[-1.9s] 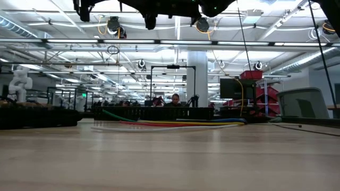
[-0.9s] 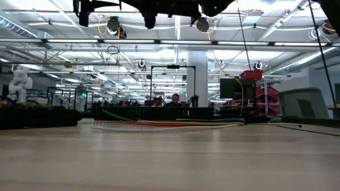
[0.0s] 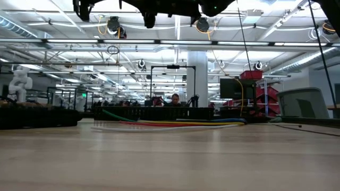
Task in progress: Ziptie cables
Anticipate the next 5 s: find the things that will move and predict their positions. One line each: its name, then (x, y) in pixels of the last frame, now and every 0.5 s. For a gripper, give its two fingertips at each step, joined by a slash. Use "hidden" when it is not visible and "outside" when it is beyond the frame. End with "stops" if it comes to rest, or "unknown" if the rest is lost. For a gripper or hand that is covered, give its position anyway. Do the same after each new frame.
robot's right gripper: outside outside outside outside outside outside outside (118, 1)/(118, 1) (118, 2)/(118, 2) (118, 4)/(118, 4) (119, 6)/(119, 6)

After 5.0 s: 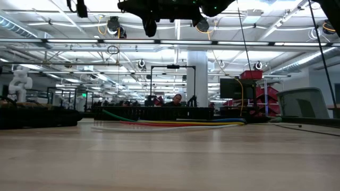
looped black zip tie: (122, 5) (122, 5) (121, 9) (130, 26) (175, 81) (215, 96) (254, 112) (286, 124) stops
robot's left gripper: outside outside outside outside outside outside outside outside (113, 16)/(115, 2) (105, 19)/(108, 7) (103, 18)/(105, 5)
robot's right gripper: (119, 6)/(119, 6) (119, 7)/(119, 7) (119, 7)/(119, 7) (125, 25)/(125, 25) (179, 89)/(179, 89) (236, 91)/(236, 91) (290, 108)/(290, 108) (276, 107)/(281, 106) (249, 62)/(254, 65) (230, 103)/(241, 107) (236, 113)/(248, 117)

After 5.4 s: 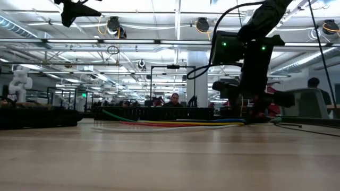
multicolored cable bundle: (173, 124) (173, 124) (193, 119) (249, 74) (238, 57) (240, 72) (249, 92) (258, 113) (252, 124) (244, 126) (244, 126)
robot's left gripper: (103, 16)/(105, 2) (103, 16)/(105, 2) (102, 14)/(103, 0) (103, 12)/outside outside outside outside outside outside outside outside
robot's right gripper: (236, 121)/(248, 125) (241, 128)/(249, 130) (244, 106)/(245, 106) (247, 25)/(248, 26) outside outside outside (218, 69)/(218, 69) (177, 119)/(177, 120) (190, 103)/(192, 104) (258, 81)/(261, 81)

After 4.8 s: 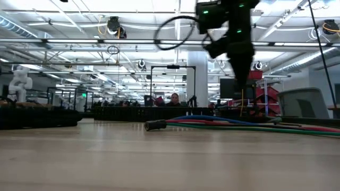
looped black zip tie: (287, 125) (287, 125) (287, 125) (287, 125) (287, 125) (287, 125) (287, 125) (254, 90) (238, 76) (227, 67) (216, 58)
robot's left gripper: outside outside outside outside outside outside outside outside (99, 16)/(102, 3) (98, 7)/outside (87, 29)/(90, 11)
robot's right gripper: (241, 88)/(241, 88) (280, 91)/(285, 90) (294, 106)/(303, 104) (292, 118)/(303, 117) (289, 122)/(299, 122) (287, 126)/(294, 126) (287, 126)/(288, 126) (265, 100)/(265, 100) (217, 59)/(217, 59) (208, 93)/(208, 93) (215, 62)/(215, 62)

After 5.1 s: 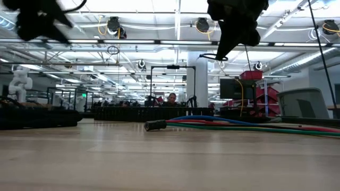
multicolored cable bundle: (244, 126) (244, 126) (244, 126) (244, 126) (244, 126) (244, 126) (244, 126) (244, 125) (195, 88) (147, 45) (173, 23)
looped black zip tie: (214, 57) (222, 52) (234, 46) (241, 43) (242, 44) (243, 44) (242, 44) (243, 45) (261, 64) (236, 72) (193, 77)
straight black zip tie: (309, 134) (309, 134) (309, 134) (309, 134) (309, 134) (309, 134) (309, 134) (309, 134) (198, 127) hidden (82, 122)
robot's left gripper: (71, 47)/(73, 32) (109, 85)/(113, 71) (154, 105)/(161, 95) (171, 116)/(176, 115) (174, 115)/(180, 114) (182, 110)/(187, 108) (185, 133)/(190, 135) (186, 124)/(187, 124) (145, 52)/(146, 51) (131, 3)/(131, 3) outside
robot's right gripper: (217, 61)/(217, 61) (224, 56)/(224, 56) (246, 45)/(246, 45) (247, 46)/(247, 46) (248, 46)/(248, 46) (249, 47)/(249, 47) (248, 46)/(248, 46) (249, 47)/(249, 47) (265, 65)/(265, 65) (243, 79)/(243, 79) (187, 85)/(187, 85)

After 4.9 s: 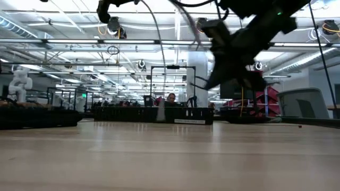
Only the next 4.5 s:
multicolored cable bundle: (173, 24) (173, 17) (164, 12) (175, 8) (200, 25) (207, 27) (205, 24) (197, 22) (188, 29) (178, 40)
looped black zip tie: (201, 83) (164, 53) (155, 30) (151, 35) (154, 52) (150, 52) (145, 42) (141, 41) (139, 79) (139, 126)
robot's left gripper: outside outside outside outside outside (173, 3)/(174, 3) (172, 14)/(173, 13) (172, 15)/(172, 15) (168, 28)/(168, 27) (144, 32)/(144, 32)
robot's right gripper: (204, 90)/(204, 90) (161, 58)/(161, 58) (159, 43)/(159, 43) (153, 36)/(153, 36) (154, 48)/(154, 48) (156, 57)/(156, 57) (153, 50)/(153, 50) (149, 40)/(149, 40) (150, 40)/(150, 40) (194, 90)/(194, 90)

